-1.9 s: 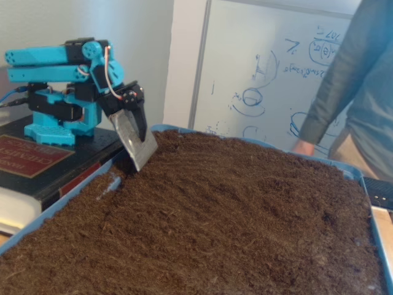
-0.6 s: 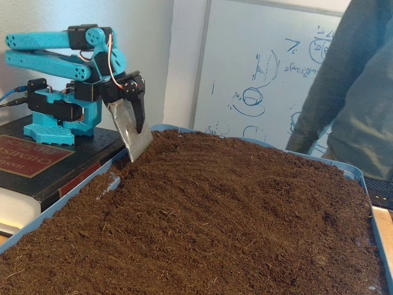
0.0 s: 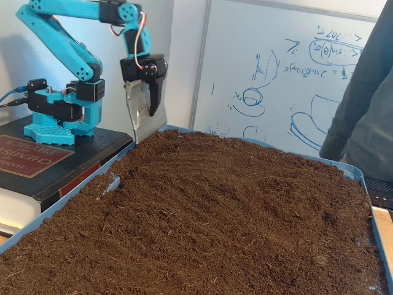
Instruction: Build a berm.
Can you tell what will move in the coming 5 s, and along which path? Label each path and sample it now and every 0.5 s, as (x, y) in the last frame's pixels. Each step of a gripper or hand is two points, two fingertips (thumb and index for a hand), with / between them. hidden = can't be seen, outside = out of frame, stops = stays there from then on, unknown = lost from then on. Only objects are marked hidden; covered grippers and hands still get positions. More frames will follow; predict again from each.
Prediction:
metal scoop blade: (146, 111) (159, 124) (164, 132) (169, 141) (174, 149) (193, 147) (219, 145) (215, 121) (150, 137) (148, 157) (151, 169)
black robot gripper: (152, 116)/(145, 116) (162, 131)/(156, 129) (168, 141)/(161, 138) (173, 150)/(166, 147) (179, 159)/(172, 155) (203, 155)/(194, 154) (229, 150)/(219, 150) (222, 125)/(214, 126) (156, 145)/(149, 141) (154, 165)/(147, 162) (159, 177)/(150, 174)

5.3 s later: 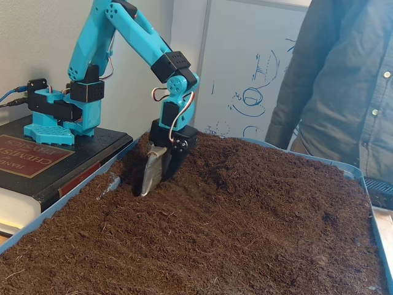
metal scoop blade: (154, 173) (179, 170) (203, 161) (212, 127) (175, 128) (163, 137) (166, 146) (174, 150) (189, 148) (208, 143) (232, 123)
black robot gripper: (163, 180)/(154, 178) (192, 177)/(181, 175) (213, 168)/(203, 167) (221, 132)/(212, 133) (180, 134)/(174, 132) (168, 145)/(161, 142) (172, 154)/(165, 151) (180, 156)/(173, 154) (198, 153)/(189, 152) (218, 145)/(208, 146) (241, 126)/(233, 128)
human hand on the left: outside outside (286, 154)/(279, 160) (284, 155)/(276, 162) (307, 162)/(297, 168) outside outside outside outside outside outside
human hand on the right: outside (216, 128)/(212, 152) (336, 149)/(325, 165) outside outside outside outside outside outside outside outside

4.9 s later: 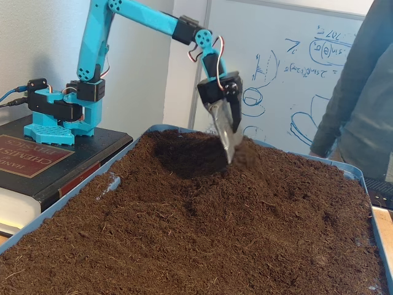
metal scoop blade: (225, 130) (260, 96) (252, 101) (203, 117) (184, 114) (171, 116) (160, 128) (168, 141) (172, 147) (187, 149) (205, 144)
black robot gripper: (235, 133)/(226, 135) (269, 97)/(262, 101) (263, 104)/(253, 108) (213, 124)/(203, 124) (190, 122)/(182, 120) (176, 124)/(169, 121) (164, 137)/(157, 133) (172, 150)/(165, 146) (175, 157)/(168, 152) (191, 159)/(184, 154) (210, 151)/(203, 148)
human hand on the left: outside (313, 160)/(304, 167) outside (300, 155)/(291, 161) (305, 159)/(296, 165) outside outside outside outside outside outside
human hand on the right: outside (298, 154)/(266, 165) (200, 143)/(177, 157) (191, 182)/(171, 199) (270, 167)/(231, 184) (303, 144)/(271, 156) outside outside outside outside outside

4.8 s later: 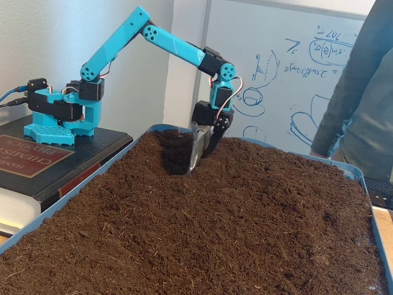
metal scoop blade: (200, 149) (214, 136) (197, 141) (179, 146) (172, 152) (180, 161) (196, 157) (212, 136) (163, 126) (147, 143) (152, 165)
black robot gripper: (204, 157)/(196, 154) (219, 142)/(212, 141) (202, 147)/(194, 145) (184, 153)/(177, 150) (177, 160)/(170, 157) (185, 171)/(177, 167) (202, 166)/(194, 163) (220, 141)/(211, 141) (167, 134)/(160, 131) (152, 151)/(144, 148) (158, 174)/(149, 169)

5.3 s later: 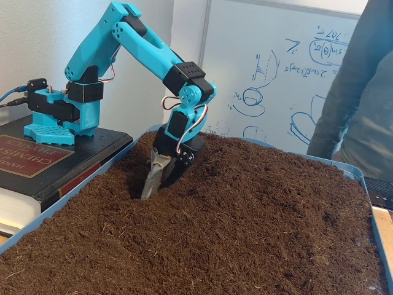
metal scoop blade: (155, 178) (167, 181) (189, 176) (221, 160) (255, 128) (282, 121) (288, 150) (280, 171) (273, 171) (262, 168) (263, 142)
black robot gripper: (161, 187)/(152, 183) (172, 192)/(164, 186) (197, 186)/(188, 182) (232, 171)/(223, 168) (266, 134)/(258, 135) (292, 122)/(285, 126) (295, 149)/(289, 154) (287, 170)/(281, 175) (280, 171)/(273, 175) (270, 169)/(263, 172) (271, 145)/(263, 147)

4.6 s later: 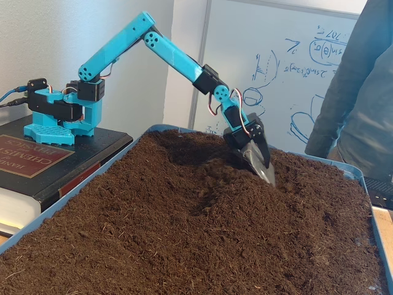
metal scoop blade: (259, 165) (263, 137) (283, 118) (306, 132) (282, 187) (277, 200) (263, 197) (251, 189) (240, 178) (255, 146) (277, 161)
black robot gripper: (267, 168)/(260, 171) (271, 139)/(264, 141) (292, 118)/(285, 122) (316, 132)/(308, 136) (292, 189)/(283, 192) (287, 202)/(278, 205) (273, 200)/(264, 202) (260, 192)/(252, 194) (248, 182)/(240, 183) (265, 150)/(256, 152) (288, 162)/(280, 165)

